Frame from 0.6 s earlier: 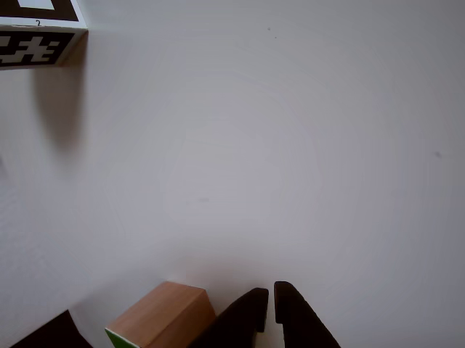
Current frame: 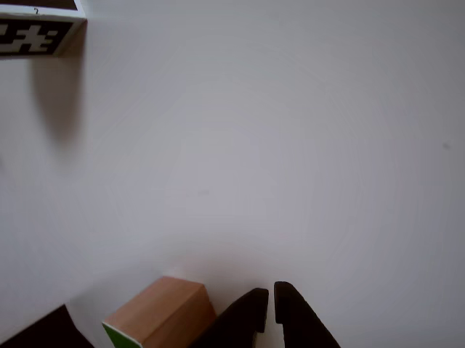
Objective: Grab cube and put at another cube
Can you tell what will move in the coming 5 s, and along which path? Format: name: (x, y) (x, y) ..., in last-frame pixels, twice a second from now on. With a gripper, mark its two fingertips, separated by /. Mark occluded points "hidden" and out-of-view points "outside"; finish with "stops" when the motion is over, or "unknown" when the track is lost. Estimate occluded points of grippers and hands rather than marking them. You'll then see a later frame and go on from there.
wooden block with green top: (163, 326) (191, 277) (209, 248) (190, 300) (189, 319) (201, 317) (201, 317) (201, 317) (201, 316) (201, 316) (201, 312)
black robot gripper: (264, 290)/(280, 283) (187, 284)/(280, 280) (121, 281)/(280, 278) (103, 285)/(280, 278) (104, 288)/(282, 279) (118, 290)/(283, 280) stops

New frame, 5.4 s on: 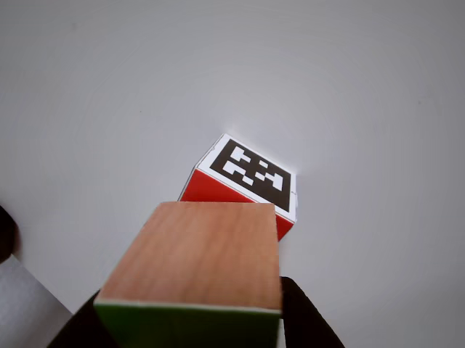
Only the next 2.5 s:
wooden block with green top: (201, 294) (162, 272) (131, 0) hidden hidden hidden
black robot gripper: (106, 288)/(282, 278) (62, 294)/(280, 278) (171, 277)/(280, 280) (204, 282)/(280, 281) (237, 286)/(280, 282) (264, 290)/(280, 283)

